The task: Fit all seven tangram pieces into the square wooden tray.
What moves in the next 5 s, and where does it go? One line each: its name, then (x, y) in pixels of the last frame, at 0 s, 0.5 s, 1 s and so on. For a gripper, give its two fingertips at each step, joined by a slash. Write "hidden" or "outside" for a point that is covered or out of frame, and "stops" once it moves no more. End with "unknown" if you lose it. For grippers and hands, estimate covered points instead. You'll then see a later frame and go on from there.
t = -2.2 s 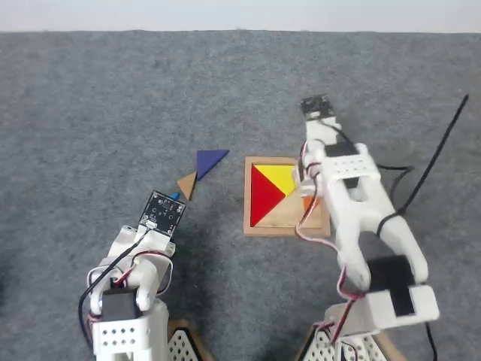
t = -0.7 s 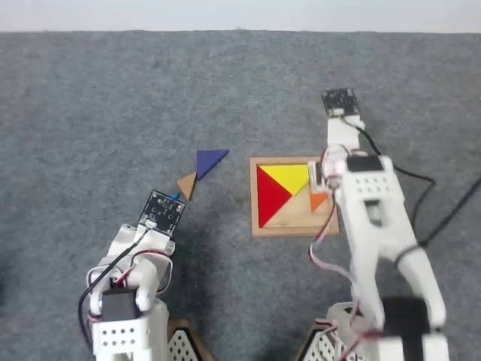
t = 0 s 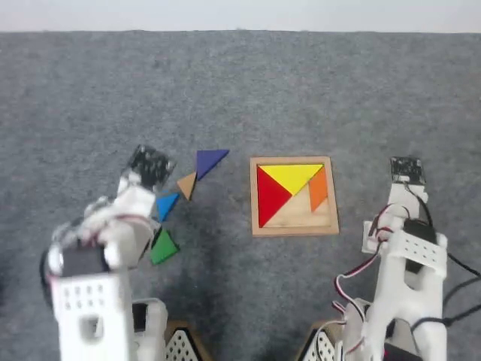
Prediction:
green square: (161, 247) (161, 247) (161, 247) (161, 247) (163, 229) (163, 221) (161, 217) (160, 213) stops
small light blue triangle: (165, 205) (165, 205) hidden (166, 205) (170, 201) (172, 199) (172, 198) (173, 198) (176, 199) stops
left gripper: (135, 239)/(152, 247) (144, 223)/(165, 232) (147, 245)/(171, 262) (149, 246)/(166, 265) (152, 226)/(167, 243) (159, 211)/(177, 226) (167, 198)/(188, 212) (175, 188)/(197, 200) (181, 185)/(199, 197) (189, 182)/(203, 194) (230, 180)/(243, 190)
right gripper: (380, 249)/(388, 250) (379, 253)/(386, 255) (379, 254)/(386, 256) (379, 254)/(386, 256) (379, 254)/(386, 256) (379, 254)/(386, 256) (379, 254)/(386, 256) (379, 254)/(386, 256) (379, 254)/(386, 256) (379, 254)/(386, 256) (389, 253)/(396, 255)

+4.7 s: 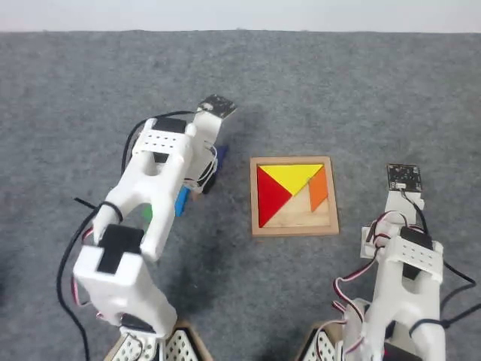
small tan triangle: (195, 186) hidden hidden hidden (298, 202) (298, 202) (299, 200) (303, 194) (306, 191) stops
left gripper: (192, 181)/(206, 193) (254, 178)/(268, 189) (295, 182)/(308, 192) (300, 189)/(315, 199) (294, 185)/(311, 195) (271, 193)/(283, 201) (281, 206)/(289, 213) (290, 195)/(298, 202) (291, 185)/(299, 191) (245, 178)/(257, 185) (196, 180)/(218, 191)
right gripper: (379, 254)/(386, 256) (396, 253)/(403, 255) (412, 248)/(420, 252) (422, 243)/(429, 247) (420, 243)/(428, 247) (414, 243)/(422, 246) (414, 243)/(422, 246) (414, 243)/(422, 246) (414, 243)/(422, 246) (412, 245)/(420, 248) (407, 252)/(415, 255)

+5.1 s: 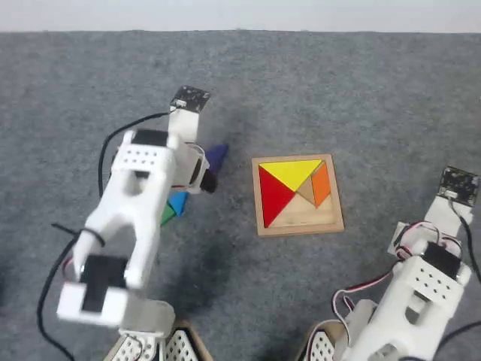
left gripper: (187, 181)/(212, 193) (141, 189)/(168, 197) (148, 213)/(172, 234) (150, 209)/(172, 228) (150, 207)/(171, 224) (150, 207)/(171, 225) (173, 207)/(193, 225) (231, 206)/(250, 225) (289, 206)/(306, 225) (293, 205)/(310, 224) (291, 203)/(311, 226)
right gripper: (406, 253)/(413, 256) (400, 254)/(407, 256) (396, 254)/(404, 256) (395, 253)/(403, 256) (395, 253)/(403, 256) (395, 253)/(403, 256) (401, 250)/(409, 253) (417, 242)/(424, 246) (432, 235)/(440, 238) (444, 229)/(451, 233) (444, 229)/(451, 233)

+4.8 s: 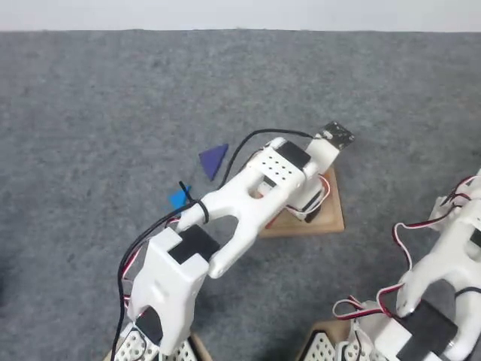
left gripper: (291, 203)/(308, 223) (290, 203)/(314, 231) (277, 189)/(300, 210) (264, 176)/(287, 190) (190, 159)/(214, 171) (159, 185)/(182, 194) (165, 200)/(188, 212) (171, 200)/(189, 212) (175, 197)/(189, 209) (204, 196)/(216, 208) (169, 202)/(184, 215)
right gripper: (444, 229)/(451, 233) (444, 229)/(451, 233) (444, 229)/(451, 233) (444, 229)/(451, 233) (423, 220)/(431, 223) (405, 226)/(413, 228) (400, 232)/(407, 234) stops

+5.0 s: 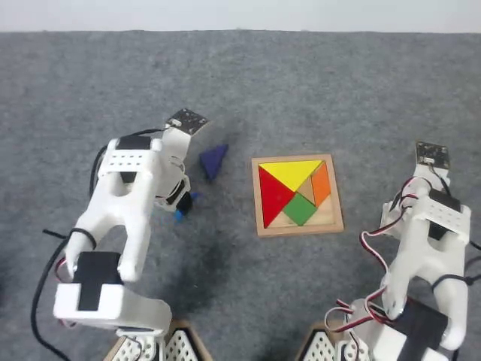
small light blue triangle: (183, 204) (183, 204) (184, 204) (190, 201) (194, 198) (194, 198) (195, 196) (196, 194) hidden (282, 222) (282, 224)
left gripper: (169, 202)/(184, 215) (171, 206)/(187, 223) (174, 204)/(188, 221) (180, 202)/(191, 215) (185, 194)/(198, 208) (188, 190)/(204, 206) (191, 194)/(203, 209) (217, 200)/(225, 212) (265, 217)/(270, 231) (276, 218)/(280, 231) (282, 211)/(288, 223)

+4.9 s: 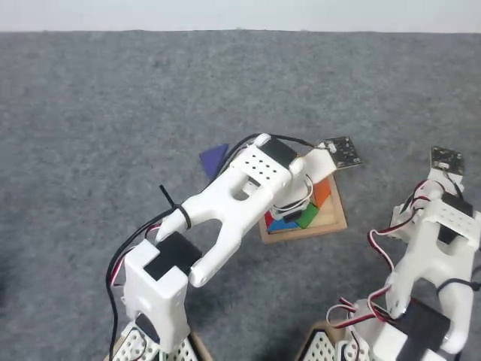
dark purple triangle: (213, 160) (213, 160) (213, 160) (213, 160) (210, 158) (203, 151) (198, 145) (199, 147) (204, 167) (213, 196) (215, 202)
left gripper: (283, 210)/(289, 222) (279, 214)/(284, 226) (266, 209)/(273, 221) (221, 169)/(237, 182) (201, 151)/(220, 165) (195, 145)/(210, 157) (190, 136)/(204, 143) (181, 133)/(201, 139) (177, 148)/(196, 159) (183, 173)/(201, 190) (180, 181)/(201, 194)

